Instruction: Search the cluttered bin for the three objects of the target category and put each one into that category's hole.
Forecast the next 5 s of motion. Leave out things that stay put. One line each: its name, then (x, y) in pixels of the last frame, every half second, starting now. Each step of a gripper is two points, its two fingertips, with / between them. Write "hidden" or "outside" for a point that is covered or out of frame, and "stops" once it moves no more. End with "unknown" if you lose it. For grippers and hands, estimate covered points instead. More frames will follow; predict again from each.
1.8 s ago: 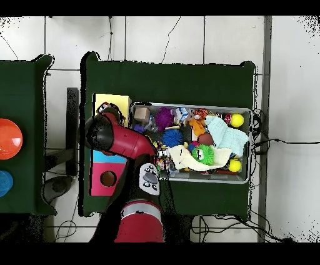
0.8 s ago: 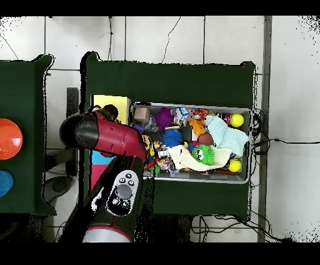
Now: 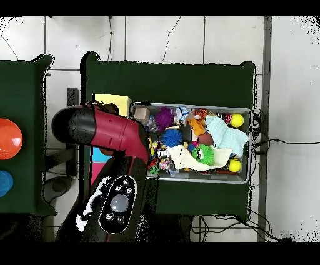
gripper: (108, 107)/(117, 113) (117, 106)/(126, 112) (139, 109)/(149, 115) (159, 116)/(169, 122) (175, 125)/(184, 130) (182, 135)/(191, 140) (175, 149)/(183, 155) (166, 157)/(173, 161) (163, 162)/(170, 167) (163, 169)/(170, 174) (163, 168)/(170, 173)

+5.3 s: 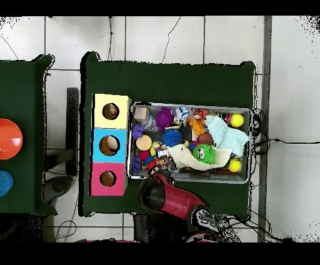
multicolored snack wrapper: (163, 164) (162, 164) (162, 164) (161, 164) (161, 165) hidden (157, 160) (158, 146) (151, 127) (139, 114) (128, 107)
gripper: (162, 166)/(169, 172) (161, 165)/(168, 171) (162, 166)/(166, 169) (161, 167)/(161, 167) (160, 170)/(160, 170) (150, 178)/(150, 178) (156, 166)/(156, 166) (161, 150)/(161, 150) (153, 130)/(153, 130) (138, 121)/(138, 121) (124, 110)/(124, 110)

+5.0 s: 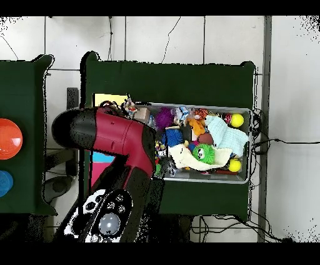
multicolored snack wrapper: (128, 107) (121, 103) (114, 109) (112, 113) (113, 115) (113, 114) (112, 113) (111, 113) stops
gripper: (126, 111)/(126, 111) (118, 109)/(118, 109) (114, 119)/(114, 119) (112, 130)/(112, 130) (112, 129)/(112, 129) stops

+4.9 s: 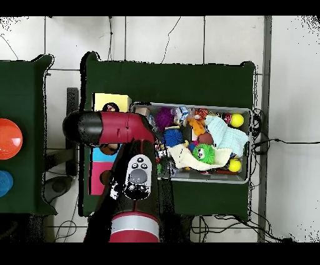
multicolored snack wrapper: (111, 111) (110, 111) (110, 111) hidden hidden hidden hidden hidden (103, 93) (104, 99) (106, 105)
gripper: (112, 127)/(112, 127) (112, 126)/(112, 126) (112, 126)/(112, 126) (112, 126)/(112, 126) (112, 126)/(112, 126) (115, 114)/(115, 114) (117, 108)/(117, 108) (119, 104)/(119, 104) (119, 95)/(119, 95) (118, 99)/(118, 99) (114, 116)/(114, 116)

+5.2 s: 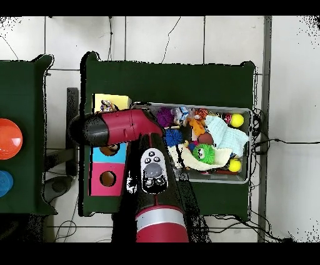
multicolored snack wrapper: (107, 107) (110, 110) (110, 110) (110, 112) (111, 115) (115, 118) (119, 119) hidden hidden hidden hidden
gripper: (115, 119)/(115, 119) (117, 120)/(117, 120) (117, 120)/(117, 120) (117, 121)/(117, 121) (121, 126)/(121, 126) (128, 125)/(128, 125) (134, 125)/(134, 125) (137, 130)/(137, 130) (121, 144)/(121, 144) (105, 141)/(105, 141) (116, 124)/(116, 124)

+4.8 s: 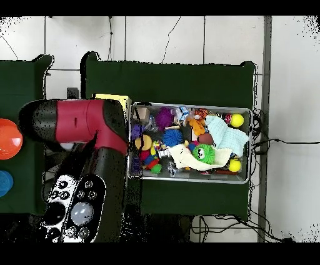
multicolored snack wrapper: hidden hidden hidden hidden hidden hidden (105, 98) (91, 104) hidden hidden hidden
gripper: (109, 131)/(109, 131) (124, 119)/(124, 119) (118, 111)/(118, 111) (103, 104)/(103, 104) (101, 102)/(101, 102) (110, 98)/(110, 98) (113, 105)/(113, 105) (99, 112)/(99, 112) (91, 119)/(91, 119) (93, 118)/(93, 118) (107, 111)/(107, 111)

